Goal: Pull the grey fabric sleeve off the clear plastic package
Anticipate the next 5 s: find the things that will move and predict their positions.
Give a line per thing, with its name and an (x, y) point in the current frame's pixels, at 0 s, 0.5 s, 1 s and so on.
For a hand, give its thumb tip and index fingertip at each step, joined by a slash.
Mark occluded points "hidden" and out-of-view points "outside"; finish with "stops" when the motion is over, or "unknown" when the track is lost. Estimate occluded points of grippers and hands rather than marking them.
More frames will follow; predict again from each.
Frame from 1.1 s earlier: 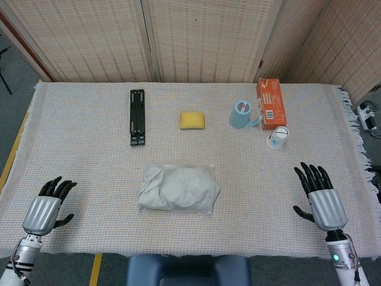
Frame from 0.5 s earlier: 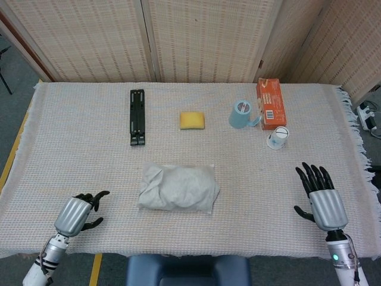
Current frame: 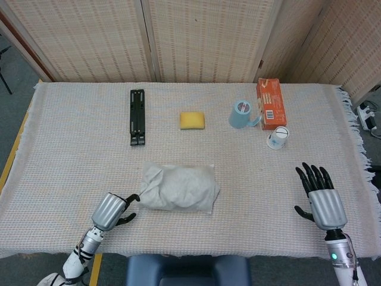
translucent plastic bag: (177, 188) (177, 188) (178, 188) (181, 188) (183, 188) (183, 187) (184, 187) (183, 187) (181, 188) (179, 184) (165, 181)
grey fabric sleeve: (179, 188) (179, 188) (180, 188) (184, 188) (185, 188) (186, 187) (186, 187) (187, 187) (188, 188) (206, 187) (237, 184)
left robot hand: (135, 214)/(139, 200) (143, 209)/(145, 198) (148, 207)/(149, 200) (153, 209)/(154, 204) (155, 208)/(156, 204) (155, 207)/(156, 202) (155, 206)/(156, 201) (152, 204)/(152, 199) (146, 200)/(146, 195) (140, 194)/(139, 190) (124, 187)/(123, 184)
right robot hand: (295, 207)/(296, 168) (297, 207)/(298, 167) (295, 206)/(296, 168) (281, 202)/(277, 173) (251, 192)/(247, 179) (231, 191)/(228, 176) (222, 194)/(220, 177) (225, 193)/(224, 179) (233, 187)/(232, 181) (255, 180)/(254, 176) (287, 172)/(287, 168)

